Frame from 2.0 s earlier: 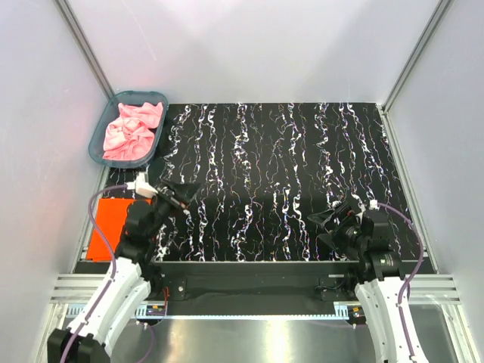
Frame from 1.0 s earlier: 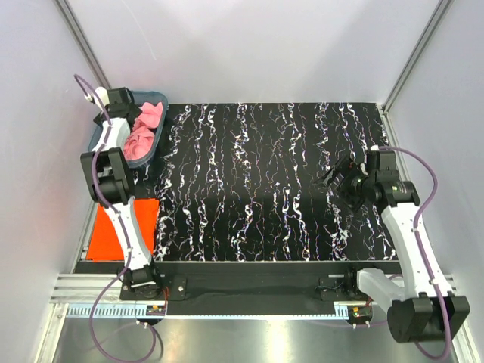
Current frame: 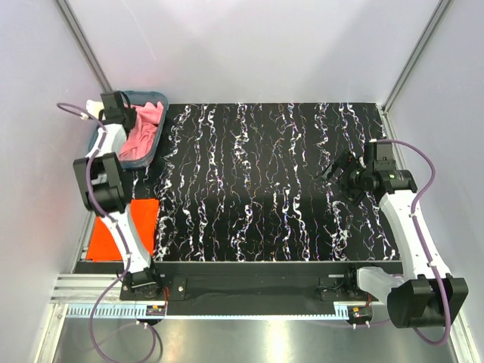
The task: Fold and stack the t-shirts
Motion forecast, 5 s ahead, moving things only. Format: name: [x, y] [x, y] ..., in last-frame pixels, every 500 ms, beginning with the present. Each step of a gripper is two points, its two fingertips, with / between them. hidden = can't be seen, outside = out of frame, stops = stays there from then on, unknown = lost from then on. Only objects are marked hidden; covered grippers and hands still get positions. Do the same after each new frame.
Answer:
pink t-shirt: [136, 132] [150, 109] [224, 162] [262, 192] [262, 192] [262, 192] [260, 187] [252, 173] [266, 188] [257, 161] [247, 164]
robot's left gripper: [133, 114]/[133, 114] [138, 59]/[138, 59] [212, 129]/[220, 124] [210, 222]/[222, 215] [212, 210]/[222, 204] [221, 195]/[227, 190] [211, 179]/[211, 179] [190, 147]/[190, 147] [188, 118]/[188, 118] [180, 72]/[180, 72] [107, 86]/[107, 86]
robot's right gripper: [317, 179]/[335, 196] [320, 178]/[339, 195] [312, 187]/[335, 200] [288, 192]/[308, 199] [284, 161]/[298, 165] [286, 163]/[298, 166] [304, 158]/[304, 158] [353, 145]/[353, 145] [357, 151]/[357, 151] [363, 135]/[363, 135] [377, 156]/[377, 156]

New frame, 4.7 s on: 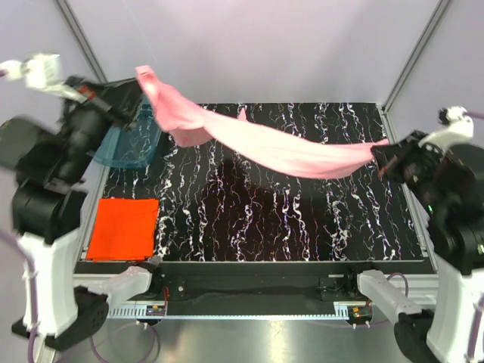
pink t-shirt: [250, 141] [245, 185] [257, 189] [271, 175] [272, 175] [272, 175] [272, 175] [272, 175] [272, 175] [274, 174] [276, 173]
robot's left gripper: [145, 76]/[145, 76] [146, 65]/[146, 65] [218, 117]/[218, 117] [217, 101]/[223, 100] [212, 138]/[223, 137] [210, 238]/[219, 233] [220, 248]/[225, 242] [226, 244]/[230, 239] [231, 245]/[234, 241] [236, 238]/[236, 238] [247, 227]/[247, 227]
robot's right gripper: [374, 145]/[374, 145] [362, 147]/[362, 147] [343, 161]/[343, 161] [337, 138]/[347, 143] [335, 155]/[356, 166] [326, 174]/[348, 187] [325, 173]/[347, 186] [326, 174]/[347, 187] [326, 173]/[347, 186] [340, 177]/[357, 191] [366, 200]/[372, 207]

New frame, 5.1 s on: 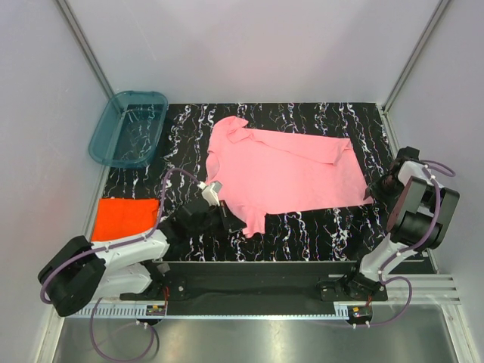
pink t-shirt: [276, 172] [277, 172] [279, 158] [285, 130] [267, 127] [276, 151] [285, 176] [292, 149] [287, 112] [265, 123] [272, 178]
robot's left gripper: [246, 225]/[246, 225] [244, 224]/[244, 224] [234, 168]/[234, 168] [222, 57]/[222, 57] [143, 54]/[143, 54] [180, 48]/[180, 48] [223, 103]/[223, 103] [228, 97]/[228, 97] [197, 20]/[197, 20] [96, 58]/[96, 58] [190, 69]/[190, 69]
robot's right gripper: [366, 199]/[372, 206] [368, 200]/[370, 203] [376, 176]/[376, 176] [404, 100]/[404, 100] [440, 80]/[440, 80] [410, 102]/[410, 102] [372, 136]/[372, 136] [376, 123]/[376, 123] [423, 68]/[423, 68] [445, 84]/[445, 84] [389, 119]/[389, 119]

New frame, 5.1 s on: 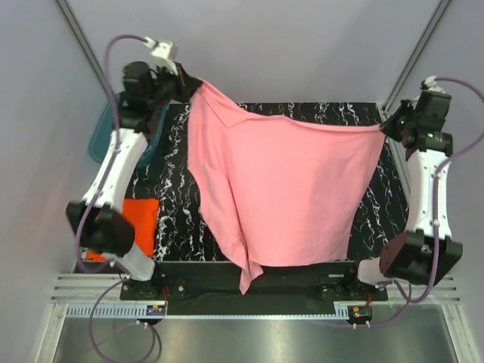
pink t-shirt: [278, 186] [289, 172] [291, 169] [292, 170] [293, 171] stops
robot's left gripper: [200, 81]/[200, 81] [224, 114]/[224, 114] [233, 114]/[233, 114] [237, 115]/[237, 115] [236, 127]/[236, 127] [235, 134]/[235, 134] [234, 137]/[234, 137] [232, 140]/[232, 140] [234, 137]/[234, 137] stops
robot's right gripper: [383, 125]/[383, 125] [371, 137]/[371, 137] [369, 138]/[369, 138] [374, 131]/[374, 131] [372, 135]/[372, 135] [373, 139]/[373, 139] [373, 140]/[373, 140] [371, 147]/[373, 149] [328, 140]/[338, 149] [271, 152]/[273, 153] [261, 152]/[263, 154]

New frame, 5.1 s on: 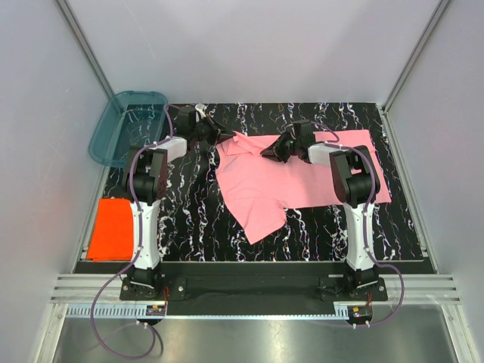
robot's right gripper: [262, 154]/[263, 155] [259, 156]/[261, 158] [257, 154]/[259, 155] stops

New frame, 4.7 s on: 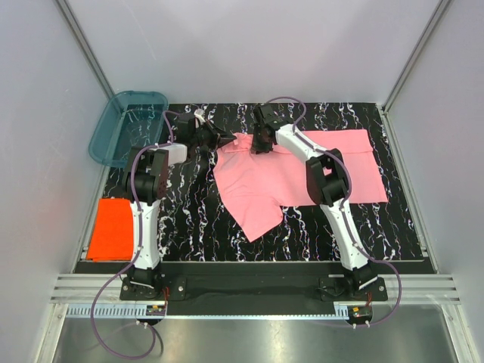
robot's left gripper: [235, 137]/[235, 137] [235, 139]/[235, 139] [234, 141]/[234, 141] [236, 151]/[236, 151] [237, 161]/[237, 161] [236, 168]/[236, 168] [235, 170]/[235, 170] [225, 173]/[229, 169] [215, 131]/[227, 126] [218, 142]/[224, 139] [209, 138]/[209, 138]
robot's right gripper: [253, 153]/[257, 154] [256, 153]/[256, 153] [256, 155]/[256, 155] [264, 156]/[264, 156] [270, 164]/[270, 164] [274, 162]/[274, 162] [272, 164]/[272, 164] [280, 163]/[289, 167] [302, 131]/[311, 137] [324, 134]/[332, 142] [337, 136]/[345, 144]

